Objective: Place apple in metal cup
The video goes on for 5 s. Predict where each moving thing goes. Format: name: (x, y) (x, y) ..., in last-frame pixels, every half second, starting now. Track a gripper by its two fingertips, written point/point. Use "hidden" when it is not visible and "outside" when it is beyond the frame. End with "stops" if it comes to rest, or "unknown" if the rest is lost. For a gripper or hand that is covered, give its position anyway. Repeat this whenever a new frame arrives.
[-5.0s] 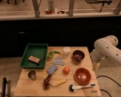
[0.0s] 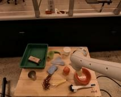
robot's right gripper: (80, 76)/(70, 65) (79, 76)/(69, 66) (78, 76)/(67, 67) (77, 76)/(66, 68) (75, 75)/(65, 67) (73, 76)/(63, 66) (71, 76)/(62, 66) (71, 77)/(63, 66) (71, 76)/(65, 68) (67, 72)/(66, 71) (65, 71)/(64, 70)

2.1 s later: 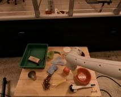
red apple: (66, 70) (66, 70) (66, 70) (66, 70) (66, 71) (66, 71) (64, 71) (62, 71) (59, 71) (56, 71) (53, 70)
robot's right gripper: (75, 76)/(65, 66) (72, 76)/(63, 66) (71, 76)/(62, 66) (71, 77)/(63, 66) (70, 75)/(65, 69) (67, 72)/(66, 71) (65, 70)/(64, 70) (63, 68)/(62, 68) (58, 66)/(58, 66) (57, 66)/(56, 65) (53, 66)/(52, 65)

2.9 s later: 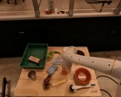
red apple: (65, 71) (62, 71) (59, 71) (56, 71) (53, 70) (50, 70) (48, 70) (45, 70) (42, 70) (39, 70) (36, 69)
robot's right gripper: (65, 71)/(64, 70) (63, 69)/(62, 68) (59, 67)/(58, 66) (57, 66)/(57, 65) (54, 65)/(53, 65) (48, 66)/(47, 66) (44, 67)/(43, 67) (40, 68)/(39, 68) (38, 69)/(37, 69) (36, 70)/(35, 70) (35, 69)/(34, 69)

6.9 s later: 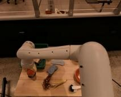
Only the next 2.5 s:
robot's right gripper: (28, 72)/(27, 72) (33, 72)/(22, 72) (35, 72)/(19, 72) stops

